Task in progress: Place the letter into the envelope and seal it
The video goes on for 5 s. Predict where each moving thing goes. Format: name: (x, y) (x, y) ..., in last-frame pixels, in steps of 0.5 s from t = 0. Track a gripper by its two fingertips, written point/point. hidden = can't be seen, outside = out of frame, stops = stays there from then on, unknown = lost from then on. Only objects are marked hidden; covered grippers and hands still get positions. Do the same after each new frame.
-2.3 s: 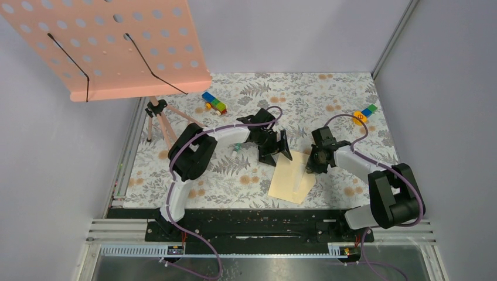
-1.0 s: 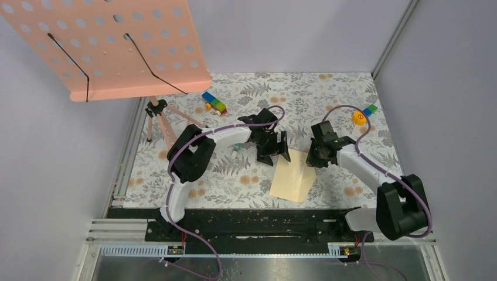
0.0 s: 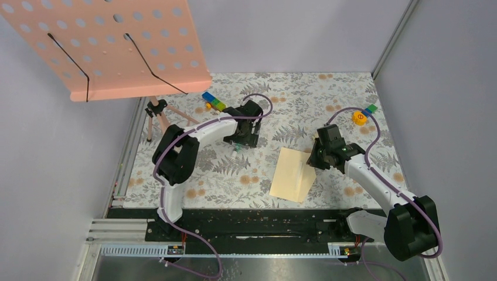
green and white glue stick: (237, 147) hidden hidden hidden hidden (285, 149) (283, 145) (282, 145) (281, 148) (278, 146) (279, 141)
robot's left gripper: (232, 143)/(250, 147) (241, 147)/(243, 147) (270, 150)/(273, 149) (292, 146)/(294, 145) (292, 146)/(294, 145) (286, 146)/(288, 144) (284, 142)/(286, 141) (280, 145)/(288, 139) (284, 148)/(286, 147) (282, 140)/(284, 139) (282, 138)/(285, 136)
robot's right gripper: (307, 162)/(310, 164) (307, 163)/(310, 164) (288, 148)/(300, 152) (279, 155)/(285, 160) (281, 154)/(285, 157) (282, 150)/(285, 153) (278, 150)/(282, 155) (278, 152)/(279, 153) (277, 154)/(278, 155) (278, 152)/(282, 156) (276, 147)/(277, 150)

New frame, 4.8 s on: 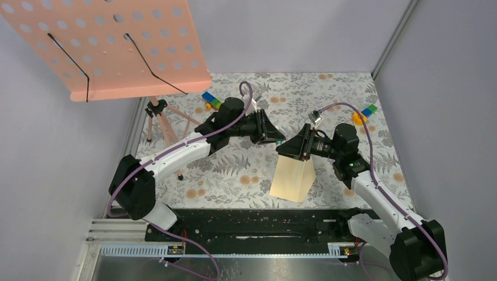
green and white glue stick: (279, 141) (279, 140) (277, 138) (267, 135) (263, 145) (264, 145) (264, 145) (264, 146) (263, 147) stops
robot's left gripper: (282, 138)/(284, 137) (283, 136)/(285, 135) (279, 136)/(282, 134) (269, 131)/(271, 129) (265, 143)/(268, 142) (267, 143)/(269, 141) (267, 143)/(269, 142) (267, 143)/(269, 142) (266, 144)/(269, 142) (264, 146)/(267, 144) (263, 148)/(266, 146)
robot's right gripper: (277, 148)/(279, 151) (276, 148)/(276, 148) (277, 154)/(278, 155) (294, 154)/(296, 156) (324, 132)/(326, 134) (345, 132)/(348, 133) (335, 136)/(338, 138) (327, 133)/(330, 134) (323, 134)/(328, 136) (321, 133)/(329, 137) (326, 124)/(335, 128)

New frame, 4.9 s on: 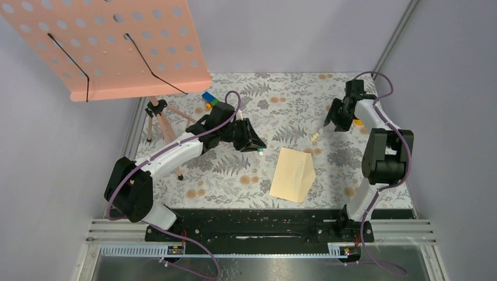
green and white glue stick: (260, 149) (267, 148) (276, 154) (281, 145) (283, 141) (283, 141) (283, 146) (289, 168) (287, 171) (286, 171) (287, 176)
robot's left gripper: (263, 148)/(266, 146) (272, 146)/(274, 146) (281, 154)/(283, 154) (286, 142)/(288, 142) (287, 139)/(290, 137) (287, 139)/(290, 138) (277, 146)/(290, 143) (270, 164)/(281, 164) (262, 168)/(271, 185) (270, 159)/(277, 188) (275, 159)/(278, 184)
robot's right gripper: (325, 125)/(335, 130) (308, 120)/(319, 127) (288, 143)/(295, 147) (285, 145)/(292, 148) (280, 146)/(285, 149) (279, 145)/(280, 145) (280, 152)/(282, 152) (290, 177)/(291, 177) (290, 181)/(291, 181) (289, 181)/(291, 182) (289, 185)/(291, 186)

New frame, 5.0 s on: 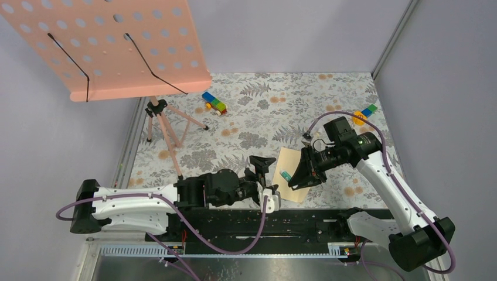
green and white glue stick: (287, 177) (286, 177) (284, 179) (284, 179) hidden (273, 133) (276, 128) (278, 125) stops
robot's left gripper: (276, 160)/(278, 185) (286, 168)/(287, 190) (291, 170)/(292, 184) (290, 174)/(290, 178) (279, 159)/(280, 164) (273, 133)/(277, 134) (280, 127)/(282, 124) (280, 122)/(283, 120) stops
robot's right gripper: (289, 185)/(291, 187) (287, 183)/(289, 185) (287, 182)/(288, 185) (286, 181)/(288, 184) (283, 152)/(287, 168) (301, 143)/(312, 153) (289, 149)/(302, 150) (275, 147)/(287, 146) (273, 137)/(281, 136) (274, 135)/(280, 134) (273, 133)/(278, 133)

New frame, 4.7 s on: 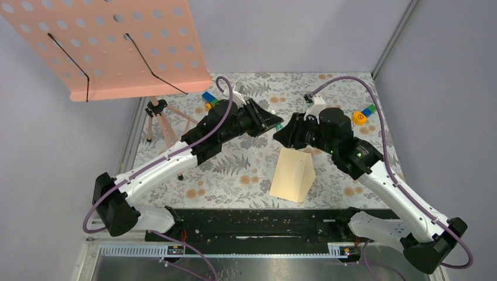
green and white glue stick: (277, 123) (276, 121) hidden hidden hidden (272, 127) (271, 123) (270, 123) (271, 120) (268, 114) (263, 114)
robot's left gripper: (279, 121)/(282, 119) (280, 120)/(282, 118) (274, 124)/(277, 122) (271, 124)/(274, 122) (272, 124)/(275, 122) (272, 123)/(274, 121) (279, 119)/(279, 120) (274, 123)/(271, 124) (279, 112)/(279, 112) (269, 113)/(271, 112) (266, 114)/(268, 112)
robot's right gripper: (274, 135)/(279, 134) (273, 132)/(275, 131) (273, 128)/(287, 126) (268, 138)/(280, 133) (270, 135)/(275, 133) (269, 135)/(272, 134) (269, 135)/(270, 134) (264, 140)/(262, 139) (276, 149)/(283, 143) (266, 144)/(286, 136) (257, 132)/(269, 127)

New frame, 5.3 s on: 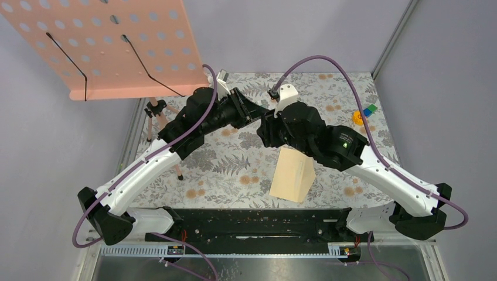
green and white glue stick: (262, 113) (263, 114) (271, 115) (265, 115) (263, 114) (264, 114) (265, 109) (263, 108) (267, 105) (258, 99) (256, 99)
robot's left gripper: (265, 113)/(268, 111) (265, 111)/(267, 109) (275, 113)/(277, 113) (268, 114)/(271, 113) (267, 115)/(269, 114) (267, 115)/(270, 114) (273, 109)/(273, 110) (272, 110)/(271, 111) (273, 102)/(274, 102) (263, 97)/(264, 96) (261, 98)/(263, 97)
robot's right gripper: (257, 130)/(267, 126) (263, 126)/(264, 125) (266, 131)/(268, 130) (269, 131)/(282, 125) (256, 128)/(269, 123) (263, 125)/(265, 124) (259, 122)/(260, 121) (254, 125)/(252, 123) (271, 126)/(278, 124) (255, 128)/(272, 122) (252, 118)/(271, 112)

